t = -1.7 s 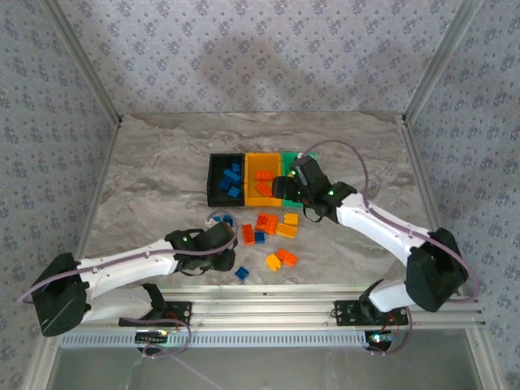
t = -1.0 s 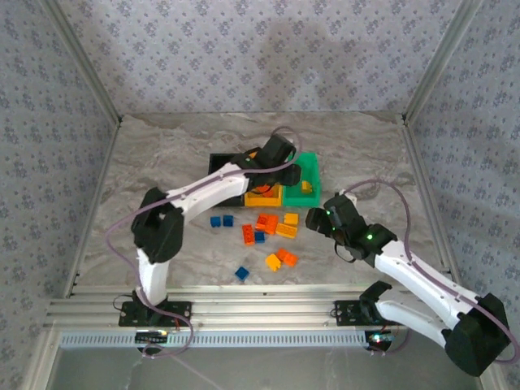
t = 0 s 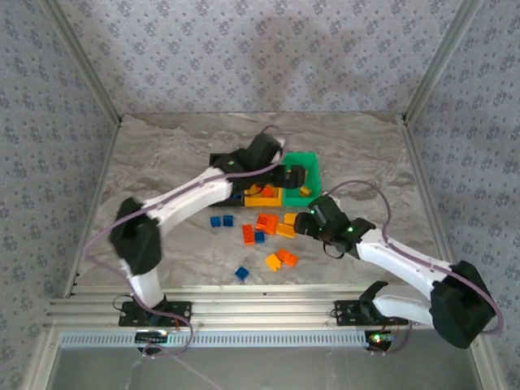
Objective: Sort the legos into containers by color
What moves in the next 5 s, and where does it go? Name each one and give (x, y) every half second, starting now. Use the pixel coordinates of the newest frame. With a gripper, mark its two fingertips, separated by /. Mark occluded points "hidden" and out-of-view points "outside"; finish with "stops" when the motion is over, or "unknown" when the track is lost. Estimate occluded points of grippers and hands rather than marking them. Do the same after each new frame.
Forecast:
small yellow brick: (291, 219) hidden hidden hidden (297, 184) hidden hidden (296, 191) hidden hidden hidden
robot's left gripper: (274, 174)/(301, 176) (215, 220)/(242, 219) (200, 231)/(227, 228) (197, 239)/(224, 236) (193, 241)/(220, 237) (189, 243)/(216, 238) stops
robot's right gripper: (300, 222)/(323, 228) (284, 213)/(304, 217) (288, 216)/(299, 218) (301, 208)/(311, 210) (293, 173)/(304, 175) (285, 173)/(307, 176) (283, 240)/(305, 236) (286, 264)/(307, 256) (284, 259)/(300, 253) (291, 253)/(300, 250) (260, 185)/(269, 184)

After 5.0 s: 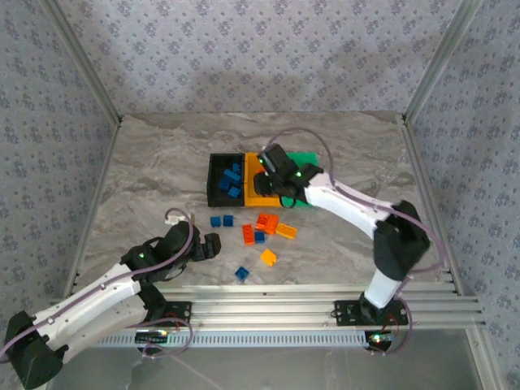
small blue brick: (241, 273) hidden hidden hidden hidden hidden hidden (222, 181) stops
robot's left gripper: (187, 245)/(214, 240) (194, 245)/(221, 243) (225, 256)/(248, 268) (236, 267)/(250, 277) (238, 263)/(247, 268) (224, 207)/(233, 209) (219, 175)/(232, 174) (217, 171)/(245, 167) (205, 220)/(233, 220) (187, 239)/(214, 234) (187, 241)/(214, 236)
robot's right gripper: (260, 184)/(269, 183) (255, 172)/(273, 172) (262, 174)/(284, 175) (273, 175)/(296, 178) (282, 177)/(305, 181) (295, 193)/(317, 198) (298, 200)/(321, 205) (290, 215)/(314, 218) (263, 250)/(284, 242) (260, 260)/(275, 252) (263, 248)/(271, 244)

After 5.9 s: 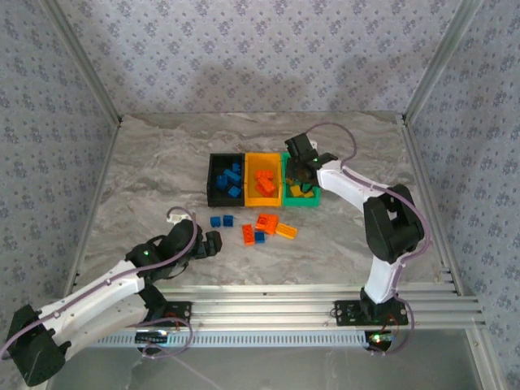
small blue brick: (215, 221) (215, 221) hidden hidden hidden hidden hidden hidden hidden (234, 176) (235, 174)
robot's left gripper: (187, 242)/(215, 237) (189, 242)/(216, 238) (197, 217)/(220, 213) (203, 216)/(218, 213) (206, 216)/(218, 213) (197, 232)/(214, 228) (194, 236)/(211, 233) (201, 234)/(210, 232) (219, 182)/(227, 180) (217, 167)/(236, 163) (223, 191)/(249, 189)
robot's right gripper: (293, 170)/(304, 172) (285, 165)/(306, 169) (284, 178)/(306, 181) (288, 178)/(310, 182) (289, 178)/(312, 181) (292, 179)/(314, 183) (293, 179)/(316, 184) (297, 179)/(319, 184) (299, 188)/(321, 193) (293, 205)/(315, 208) (292, 210)/(315, 214)

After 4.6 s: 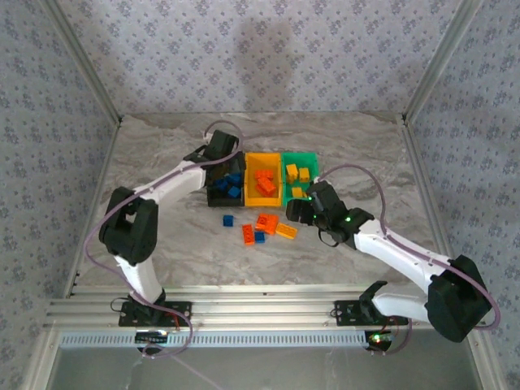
small blue brick: (227, 220) hidden hidden hidden hidden (228, 185) (227, 191) stops
robot's left gripper: (217, 166)/(238, 161) (219, 210)/(244, 210) (215, 222)/(236, 222) (221, 217)/(229, 217) (215, 191)/(224, 189) (215, 169)/(233, 166) (222, 177)/(250, 172) (208, 225)/(234, 220) (200, 227)/(227, 222) (198, 230)/(224, 224) (197, 234)/(223, 228)
robot's right gripper: (292, 207)/(314, 210) (292, 212)/(315, 215) (292, 211)/(314, 214) (294, 210)/(316, 213) (294, 210)/(317, 213) (295, 211)/(318, 214) (289, 221)/(313, 223) (276, 229)/(300, 222) (283, 236)/(305, 227) (282, 231)/(294, 226) (288, 220)/(297, 218)

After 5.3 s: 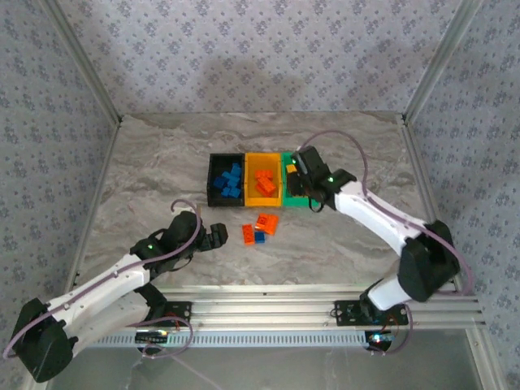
long orange brick: (248, 234) (248, 234) (248, 234) (246, 235) (234, 240) hidden hidden hidden hidden (271, 173) (271, 173)
robot's left gripper: (196, 236)/(222, 230) (197, 237)/(223, 231) (218, 228)/(242, 226) (235, 229)/(250, 231) (220, 238)/(240, 241) (226, 237)/(234, 238) (256, 174)/(265, 175) (259, 166)/(274, 167) (237, 178)/(265, 178) (199, 226)/(227, 223) (190, 230)/(218, 226)
robot's right gripper: (293, 182)/(302, 182) (292, 171)/(310, 172) (285, 181)/(309, 181) (294, 194)/(318, 195) (297, 194)/(322, 195) (300, 197)/(325, 199) (304, 204)/(329, 207) (302, 209)/(327, 212) (282, 223)/(307, 222) (261, 237)/(279, 233) (263, 245)/(273, 242)

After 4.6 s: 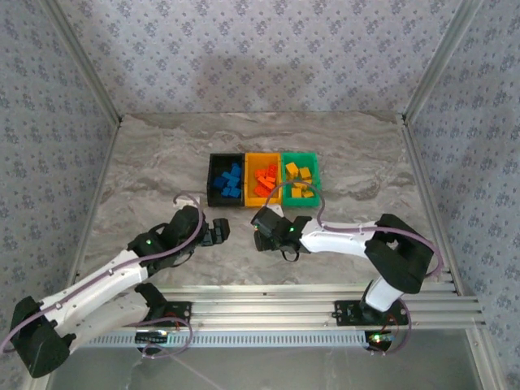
orange brick: hidden hidden (262, 223) (262, 223) (262, 223) (262, 223) (252, 231) (243, 239) hidden hidden hidden
robot's left gripper: (196, 227)/(224, 224) (190, 230)/(218, 226) (185, 236)/(214, 231) (184, 240)/(212, 235) (191, 239)/(219, 235) (234, 218)/(257, 221) (239, 218)/(255, 221) (218, 236)/(243, 240) (231, 240)/(246, 245) (234, 237)/(242, 239) (255, 175)/(263, 175)
robot's right gripper: (261, 239)/(277, 236) (263, 245)/(271, 243) (232, 199)/(239, 197) (217, 176)/(230, 173) (227, 173)/(249, 168) (270, 197)/(294, 195) (285, 201)/(308, 202) (287, 203)/(311, 203) (290, 204)/(314, 205) (292, 203)/(316, 204) (297, 207)/(321, 209)

